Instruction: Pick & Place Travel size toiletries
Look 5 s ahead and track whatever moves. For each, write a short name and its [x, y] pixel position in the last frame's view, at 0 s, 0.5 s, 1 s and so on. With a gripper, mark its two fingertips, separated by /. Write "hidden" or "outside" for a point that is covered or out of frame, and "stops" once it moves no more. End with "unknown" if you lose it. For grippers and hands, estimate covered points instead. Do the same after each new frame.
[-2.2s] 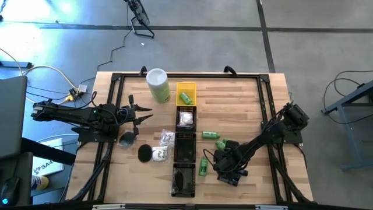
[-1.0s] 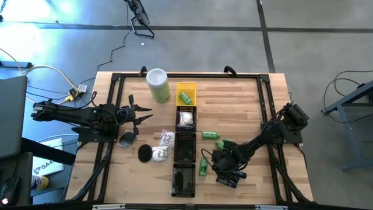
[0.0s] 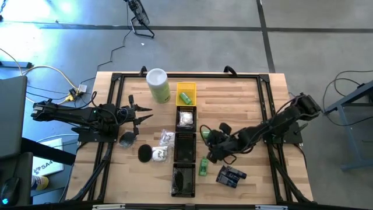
robot's right gripper: [206, 144]/[208, 139] [192, 133]/[195, 128] [183, 136]/[185, 132] [180, 144]/[183, 139] [180, 146]/[183, 140] [180, 144]/[183, 137] [181, 146]/[181, 145] [177, 151]/[177, 151] [179, 150]/[179, 150] [179, 141]/[179, 141] [187, 141]/[187, 141]

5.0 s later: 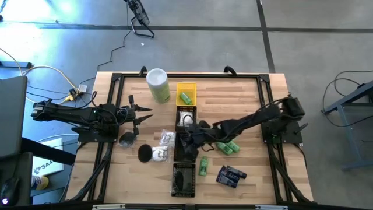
robot's right gripper: [187, 141]/[187, 141] [209, 139]/[209, 139] [221, 140]/[221, 140] [219, 140]/[219, 140] [214, 135]/[215, 135] [212, 134]/[215, 129] [209, 137]/[216, 127] stops

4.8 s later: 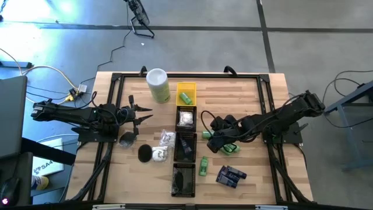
robot's right gripper: [208, 138]/[215, 129] [209, 139]/[215, 130] [209, 148]/[213, 137] [207, 140]/[212, 130] [209, 140]/[212, 130] [210, 141]/[213, 131] [208, 140]/[210, 132] stops

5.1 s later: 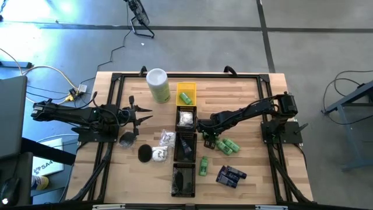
small green bottle: [210, 136] [209, 134] [202, 122] [193, 107] [186, 98] [179, 98] [181, 95] [184, 93] [187, 94] stops
robot's right gripper: [207, 139]/[208, 134] [207, 138]/[208, 133] [199, 124]/[201, 119] [188, 105]/[191, 100] [183, 100]/[186, 96] [172, 102]/[176, 97] [178, 95]/[182, 92] [182, 94]/[186, 90] [182, 94]/[187, 90] [180, 94]/[183, 90] [193, 117]/[194, 115]

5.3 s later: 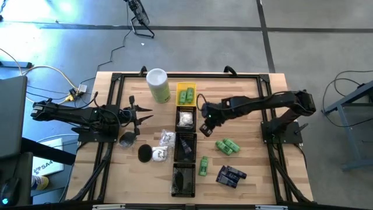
robot's right gripper: [206, 124]/[207, 124] [224, 133]/[224, 133] [232, 138]/[232, 138] [234, 145]/[234, 145] [235, 146]/[235, 146] [232, 145]/[232, 144] [229, 146]/[234, 140] stops

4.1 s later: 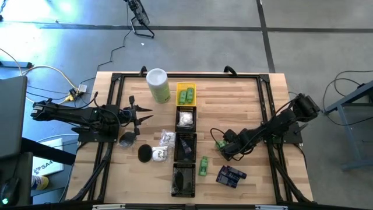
small green bottle: [231, 145] [231, 145] [230, 146] [230, 146] [230, 146] [230, 146] [220, 131] [200, 110] [193, 108] [187, 102] [184, 97]
robot's right gripper: [229, 148]/[234, 143] [230, 148]/[235, 143] [229, 148]/[235, 143] [230, 148]/[234, 144] [230, 148]/[234, 144] [230, 148]/[234, 144] [218, 133]/[222, 130] [196, 114]/[200, 110] [190, 108]/[194, 104] [179, 106]/[182, 103] [182, 98]/[186, 95]

